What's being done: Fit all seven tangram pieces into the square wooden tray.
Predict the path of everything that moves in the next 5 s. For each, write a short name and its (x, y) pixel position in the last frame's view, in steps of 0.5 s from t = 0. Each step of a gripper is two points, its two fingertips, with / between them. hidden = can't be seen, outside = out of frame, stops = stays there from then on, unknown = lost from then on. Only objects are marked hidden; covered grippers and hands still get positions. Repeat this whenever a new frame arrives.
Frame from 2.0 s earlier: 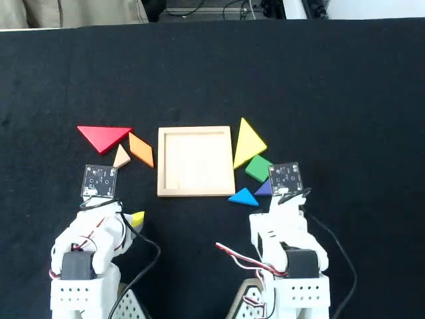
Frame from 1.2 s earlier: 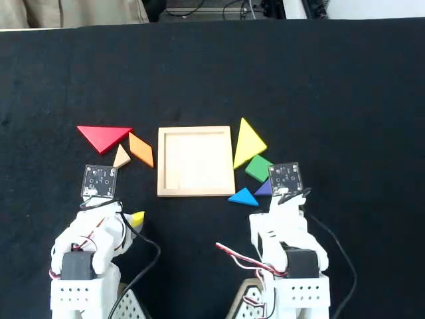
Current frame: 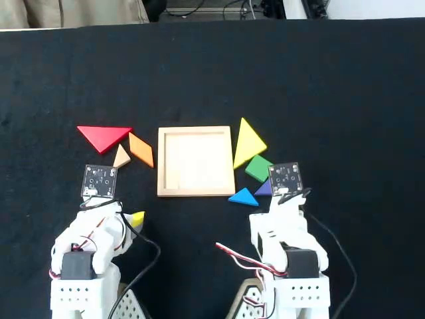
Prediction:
yellow large triangle: (248, 144) (248, 144) (248, 144) (248, 144) (248, 144) (248, 144) (248, 144) (248, 144) (249, 148) (251, 152) (248, 161)
green square: (260, 168) (260, 168) (260, 168) (260, 168) (260, 168) (260, 168) (260, 168) (260, 168) (260, 170) (262, 173) (264, 180)
left gripper: (143, 213)/(104, 207) (143, 213)/(104, 207) (137, 192)/(96, 193) (130, 172)/(89, 179) (128, 159)/(85, 164) (142, 159)/(102, 158) (137, 154)/(102, 161) stops
right gripper: (271, 205)/(279, 203) (271, 205)/(279, 203) (265, 190)/(274, 189) (259, 176)/(270, 175) (260, 161)/(280, 154) (239, 148)/(283, 139) (233, 138)/(268, 136) (234, 137)/(264, 138) (235, 140)/(263, 140) (242, 139)/(265, 141) (243, 138)/(266, 140)

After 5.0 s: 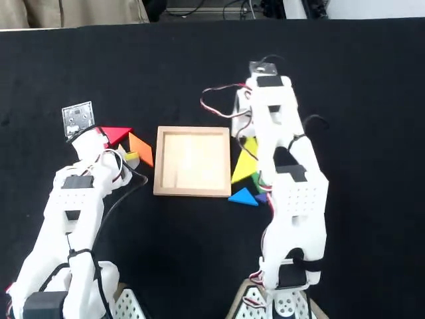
yellow large triangle: (248, 161) (249, 165) (249, 165) (249, 165) (249, 166) (249, 169) (246, 176) (244, 192) (242, 209) (242, 213) (242, 213)
green square: (264, 180) (264, 182) (264, 182) (264, 182) (265, 182) (266, 185) (268, 190) (271, 199) (274, 208) hidden hidden
blue small triangle: (244, 198) (244, 198) (244, 198) (244, 198) (244, 198) (244, 199) (245, 201) (250, 214) (256, 229) stops
purple medium triangle: (276, 192) (277, 195) (277, 195) (277, 195) (277, 196) (278, 199) (280, 205) (286, 210) (292, 214) stops
right gripper: (243, 138)/(266, 140) (240, 150)/(263, 149) (237, 159)/(262, 156) (236, 164)/(264, 161) (236, 164)/(264, 161) (239, 160)/(263, 157) (240, 152)/(262, 149) (242, 162)/(262, 158) (244, 177)/(262, 172) (242, 192)/(258, 187) (239, 208)/(254, 203)

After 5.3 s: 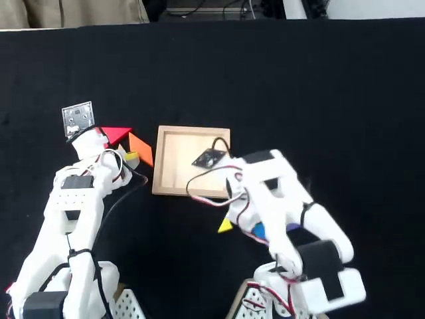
red large triangle: (104, 136) (105, 131) (106, 128) (106, 128) (106, 128) (106, 128) (106, 128) (106, 128) (108, 130) (108, 133) (108, 139)
yellow large triangle: (242, 213) (241, 192) (241, 175) (241, 175) (241, 175) (241, 175) (241, 175) (241, 175) (244, 182) (245, 185) (245, 190)
orange parallelogram: (141, 150) (142, 143) (143, 138) (143, 138) (143, 138) (143, 138) (143, 138) (143, 138) (146, 142) (146, 145) (145, 151)
tan small triangle: (122, 157) (123, 151) (124, 147) (124, 147) (124, 147) (124, 147) (124, 147) (124, 147) (127, 152) (127, 154) (126, 159)
green square: hidden hidden (279, 189) (279, 189) (279, 189) (279, 189) (279, 189) (279, 189) (282, 196) (283, 198) (284, 203)
blue small triangle: (258, 232) (265, 219) (270, 208) hidden hidden (270, 208) (270, 208) (270, 208) (273, 217) (274, 219) (275, 225)
purple medium triangle: (294, 217) (296, 207) (297, 199) (297, 199) (297, 199) (297, 199) hidden (297, 199) (301, 205) hidden hidden
square wooden tray: (193, 162) (193, 153) (193, 146) (193, 146) (193, 146) (193, 146) (193, 146) (193, 146) (197, 152) (197, 154) (197, 159)
black tablecloth: (212, 171) (213, 164) (213, 158) (213, 158) (213, 158) (213, 158) (213, 158) (213, 158) (215, 162) (215, 164) (215, 169)
left gripper: (137, 154)/(103, 163) (137, 154)/(103, 163) (136, 153)/(102, 163) (129, 149)/(95, 160) (113, 127)/(79, 144) (98, 106)/(64, 128) (81, 90)/(57, 100) (62, 114)/(50, 118) (57, 117)/(50, 118) (46, 125)/(41, 125) (44, 133)/(39, 133)
right gripper: (238, 218)/(251, 213) (244, 200)/(257, 195) (249, 190)/(262, 184) (254, 202)/(267, 195) (268, 179)/(283, 171) (282, 157)/(299, 148) (274, 120)/(288, 116) (279, 122)/(291, 118) (294, 132)/(302, 128) (304, 134)/(311, 131) (307, 140)/(314, 136)

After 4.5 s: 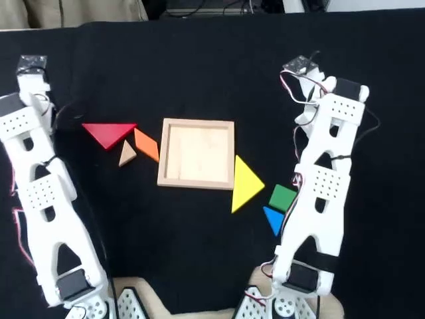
red large triangle: (108, 133) (108, 139) (108, 139) (108, 140) (108, 140) (108, 140) (108, 140) (107, 138) (106, 136) (107, 135) (121, 127)
yellow large triangle: (245, 185) (245, 190) (244, 193) stops
tan small triangle: (127, 154) (126, 159) (126, 161) (126, 161) (126, 161) (126, 161) (126, 161) (126, 161) (126, 161) (126, 161) (146, 167)
green square: (283, 198) (284, 203) (283, 208) (283, 209) hidden (283, 209) (283, 209) (283, 209) (283, 209) (283, 209) hidden
blue small triangle: (274, 219) (275, 225) (274, 229) stops
left gripper: (46, 125)/(41, 125) (44, 133)/(39, 133) (45, 130)/(40, 130) (42, 98)/(36, 98) (92, 127)/(59, 114) (104, 152)/(76, 126) (112, 167)/(92, 132) (109, 164)/(93, 129) (107, 161)/(95, 126) (108, 160)/(97, 124) (118, 106)/(96, 98)
right gripper: (304, 134)/(311, 131) (307, 140)/(314, 136) (322, 140)/(330, 136) (308, 116)/(323, 111) (258, 157)/(277, 150) (230, 187)/(252, 178) (228, 183)/(255, 176) (228, 184)/(255, 177) (228, 185)/(254, 177) (228, 185)/(254, 177) (232, 182)/(259, 176)

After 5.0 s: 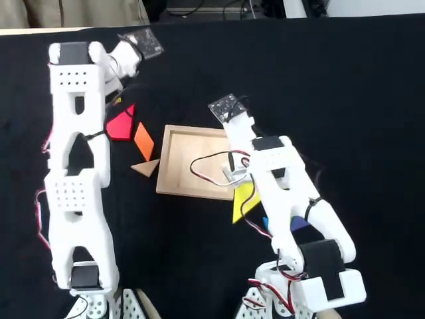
red large triangle: (121, 127) (121, 127) (121, 127) (121, 128) (120, 127) (122, 128) (124, 128) (113, 109) (143, 130) (161, 143) (179, 157)
left gripper: (118, 106)/(96, 98) (133, 134)/(104, 118) (126, 132)/(100, 122) (133, 143)/(106, 127) (137, 144)/(109, 129) (137, 144)/(112, 130) (137, 145)/(115, 130) (139, 118)/(106, 106) (179, 132)/(138, 120) (193, 146)/(156, 136) (207, 159)/(174, 153)
right gripper: (232, 182)/(259, 176) (232, 181)/(260, 175) (232, 181)/(260, 175) (232, 181)/(260, 175) (232, 181)/(260, 175) (232, 181)/(260, 175) (232, 181)/(260, 175) (232, 181)/(260, 175) (262, 167)/(286, 167) (268, 165)/(291, 166) (274, 162)/(296, 165)

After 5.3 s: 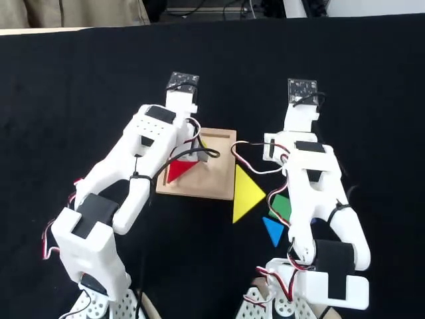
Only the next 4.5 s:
red large triangle: (178, 156) (185, 160) (185, 160) (186, 160) (176, 158) (176, 158) (176, 158) (174, 158) stops
left gripper: (206, 159)/(173, 152) (208, 158)/(172, 151) (208, 156)/(171, 150) (210, 164)/(175, 155) (194, 157)/(161, 150) (203, 160)/(169, 152) (227, 169)/(192, 157) (215, 171)/(182, 160) (183, 168)/(146, 163) (151, 164)/(109, 165)
right gripper: (274, 162)/(296, 165) (274, 162)/(296, 165) (274, 162)/(296, 165) (274, 163)/(296, 166) (274, 163)/(296, 166) (275, 163)/(297, 166) (279, 163)/(301, 167) (277, 164)/(299, 167) (267, 165)/(290, 166) (256, 167)/(281, 166)

